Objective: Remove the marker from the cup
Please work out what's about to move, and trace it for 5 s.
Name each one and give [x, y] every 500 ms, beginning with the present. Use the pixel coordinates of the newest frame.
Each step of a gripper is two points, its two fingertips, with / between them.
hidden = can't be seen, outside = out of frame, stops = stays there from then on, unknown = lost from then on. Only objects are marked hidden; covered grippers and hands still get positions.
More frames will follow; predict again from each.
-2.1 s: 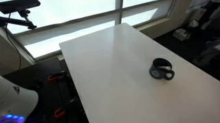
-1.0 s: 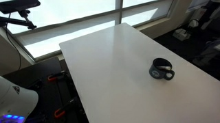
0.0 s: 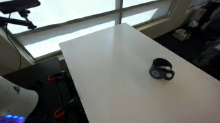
gripper: outside outside [120, 1]/outside [146, 7]/outside [190, 17]/[150, 7] outside/[176, 13] outside/[185, 10] [210, 32]/[175, 18] [209, 47]/[177, 30] [209, 46]/[177, 30] [209, 56]/[180, 39]

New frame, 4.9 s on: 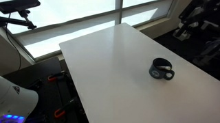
gripper: [208, 55]/[179, 38] [216, 65]/[187, 48] [202, 69]/[178, 51] [195, 69]/[173, 51] [193, 71]/[172, 53] [188, 80]/[169, 63] [190, 80]/[172, 63] [190, 80]/[172, 63] [188, 80]/[171, 63] [189, 78]/[172, 62] [197, 72]/[181, 57]

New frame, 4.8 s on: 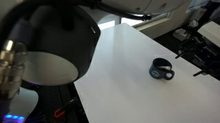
gripper: [194, 75]/[177, 59] [192, 71]/[177, 56] [181, 73]/[169, 59] [174, 74]/[165, 63] [168, 72]/[165, 69] [167, 73]/[164, 70] [172, 77]/[163, 66] [178, 77]/[167, 63] [179, 77]/[168, 63] [174, 73]/[169, 67] [176, 74]/[167, 64]

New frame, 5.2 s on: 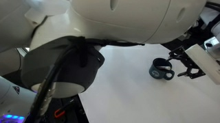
gripper: [178, 75]/[167, 62] [177, 73]/[165, 60] [172, 70]/[162, 59] [164, 66]/[160, 61] [166, 69]/[158, 59] [166, 69]/[158, 58] [166, 72]/[157, 59] [168, 73]/[159, 60] [171, 74]/[161, 61] [167, 73]/[161, 66] [165, 72]/[164, 70]

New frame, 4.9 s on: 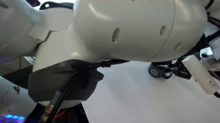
gripper: [165, 72]/[164, 70] [168, 74]/[163, 67] [176, 76]/[165, 63] [178, 73]/[168, 61] [176, 69]/[166, 57] [170, 69]/[161, 57] [169, 70]/[161, 57] [167, 69]/[162, 60] [166, 68]/[163, 64] stops

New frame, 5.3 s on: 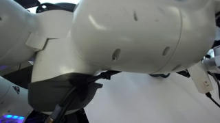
marker with red cap: hidden hidden hidden [184, 59] [184, 66] [184, 73] hidden hidden hidden hidden hidden
gripper: [167, 67]/[165, 64] [172, 66]/[170, 63] [182, 63]/[180, 60] [199, 55]/[196, 52] [202, 59]/[199, 56] [196, 75]/[193, 71] [189, 82]/[187, 79] [180, 84]/[178, 81] [171, 85]/[169, 79] [172, 90]/[168, 75] [178, 90]/[173, 74]

